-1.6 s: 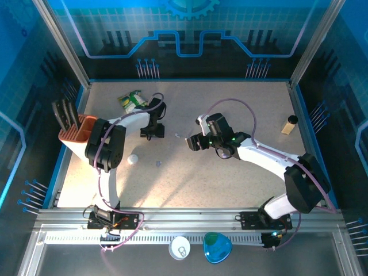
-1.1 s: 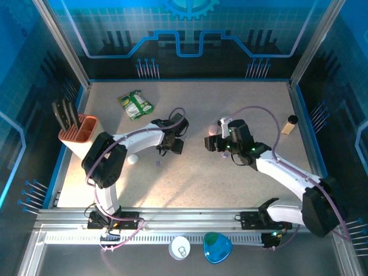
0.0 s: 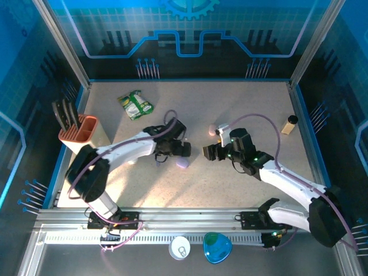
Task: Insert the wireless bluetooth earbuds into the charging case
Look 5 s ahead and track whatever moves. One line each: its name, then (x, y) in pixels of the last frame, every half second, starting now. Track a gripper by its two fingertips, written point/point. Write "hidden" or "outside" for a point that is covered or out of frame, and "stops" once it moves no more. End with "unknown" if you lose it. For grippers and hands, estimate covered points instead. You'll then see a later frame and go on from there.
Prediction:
lavender charging case: (182, 163) (182, 163) (182, 163) (183, 160) (186, 152) (194, 146) (189, 154) (188, 156) stops
robot's left gripper: (166, 152)/(185, 152) (143, 146)/(161, 139) (145, 147)/(162, 139) (145, 147)/(163, 139) (157, 140)/(172, 141) (180, 144)/(184, 161) (188, 154)/(187, 169) (188, 157)/(188, 167) stops
robot's right gripper: (205, 147)/(218, 141) (180, 169)/(189, 157) (179, 171)/(186, 160) (181, 168)/(184, 162) (187, 157)/(190, 151) (195, 152)/(198, 145) (190, 160)/(192, 152) (189, 163)/(191, 155) (190, 164)/(191, 157) stops

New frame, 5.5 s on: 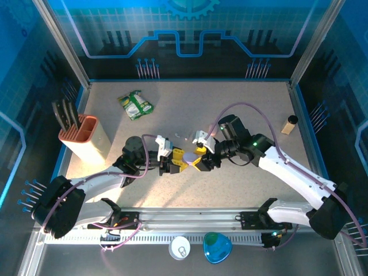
lavender charging case: (190, 158) (188, 158) (187, 157) (187, 157) (186, 155) (186, 153) (186, 150) (185, 147) (183, 144) stops
robot's left gripper: (188, 158)/(188, 164) (188, 156)/(188, 167) (189, 155)/(189, 165) (189, 155)/(189, 166) (189, 157)/(189, 164) (189, 156)/(189, 162) (189, 156)/(188, 162) (185, 147)/(185, 154) stops
robot's right gripper: (194, 164)/(195, 154) (193, 162)/(194, 156) (192, 162)/(193, 156) (192, 161)/(192, 155) (191, 162)/(192, 155) (193, 155)/(198, 142) (196, 148)/(202, 136) (202, 143)/(210, 133) (222, 148)/(232, 149) (219, 156)/(227, 159) (219, 152)/(227, 155)

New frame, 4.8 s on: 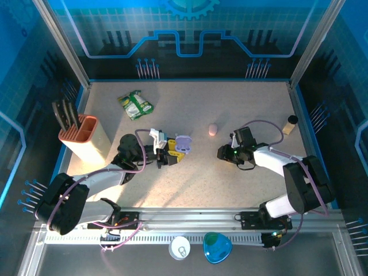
lavender earbud: hidden (221, 154) (221, 154) (221, 154) (221, 154) (220, 154) (220, 154) (214, 149) (202, 141) (194, 144) (186, 148)
robot's right gripper: (219, 155)/(227, 157) (217, 148)/(224, 151) (219, 147)/(225, 149) (221, 149)/(225, 151) (220, 149)/(225, 151) (220, 151)/(225, 153) (220, 151)/(223, 152) (217, 142)/(220, 142) (201, 137)/(204, 135) (189, 146)/(191, 143) (187, 147)/(190, 144)

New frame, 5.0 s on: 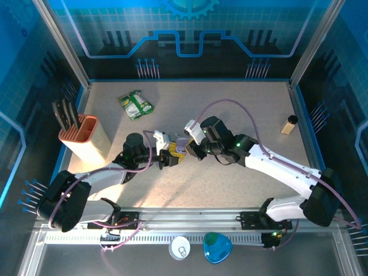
lavender charging case: (183, 146) (183, 146) (183, 146) (180, 142) (167, 125) (162, 119) stops
lavender earbud: (186, 148) (184, 148) hidden (182, 145) (170, 127) (166, 121) stops
robot's left gripper: (183, 149)/(184, 155) (183, 149)/(184, 155) (183, 149)/(184, 155) (181, 147)/(183, 153) (166, 127)/(171, 131) (161, 119)/(165, 124) (160, 119)/(165, 124) (162, 119)/(166, 124) stops
robot's right gripper: (187, 147)/(190, 144) (186, 148)/(189, 145) (184, 149)/(188, 145) (187, 146)/(193, 139) (193, 149)/(200, 147) (161, 157)/(167, 155) (150, 162)/(156, 159) (154, 167)/(159, 164) (155, 165)/(160, 162) (159, 163)/(162, 161) (159, 163)/(161, 161)

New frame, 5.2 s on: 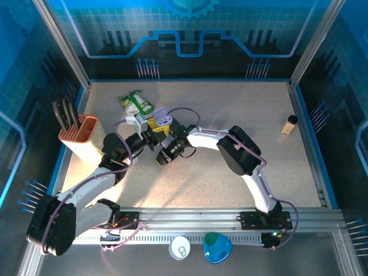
lavender charging case: (162, 117) (162, 117) (166, 119) (179, 129) (182, 129) (182, 129) (180, 126) (181, 126) (184, 133) stops
lavender earbud: (167, 119) (167, 119) (170, 120) (183, 130) hidden hidden hidden hidden hidden hidden hidden
lavender earbud: (158, 163) (175, 155) (190, 145) (198, 133) (185, 131) (181, 132) hidden hidden (183, 140) hidden hidden
robot's left gripper: (164, 120)/(168, 125) (164, 119)/(168, 125) (167, 122)/(172, 127) (179, 130)/(184, 135) (182, 130)/(187, 135) (183, 130)/(187, 135) (180, 127)/(186, 132) (181, 128)/(186, 133) (186, 136)/(190, 142) stops
robot's right gripper: (159, 164)/(161, 163) (163, 163)/(165, 162) (194, 146)/(196, 145) (200, 133)/(203, 133) (186, 129)/(188, 128) (181, 130)/(183, 129) (180, 130)/(183, 129) (182, 132)/(190, 128) (183, 123)/(188, 120) (186, 131)/(195, 127) (192, 135)/(199, 137)

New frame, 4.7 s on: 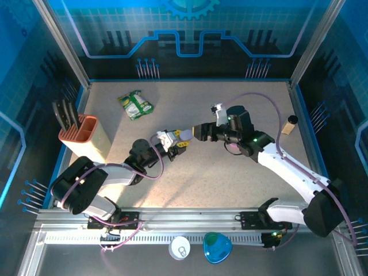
lavender charging case: (186, 135) (187, 135) (195, 141) (209, 150) (223, 160) (227, 160) (227, 160) hidden hidden hidden hidden
robot's left gripper: (185, 134)/(189, 140) (187, 134)/(191, 141) (186, 133)/(190, 139) (180, 132)/(191, 150) (185, 148)/(190, 168) (178, 144)/(187, 161) (139, 144)/(159, 145) (122, 160)/(141, 153) (125, 164)/(140, 159) (127, 161)/(139, 157) (129, 159)/(137, 156)
robot's right gripper: (194, 129)/(205, 127) (189, 134)/(194, 137) (188, 132)/(189, 133) (204, 135)/(206, 136) (224, 156)/(228, 158) (226, 152)/(238, 156) (206, 147)/(219, 144) (188, 150)/(200, 143) stops

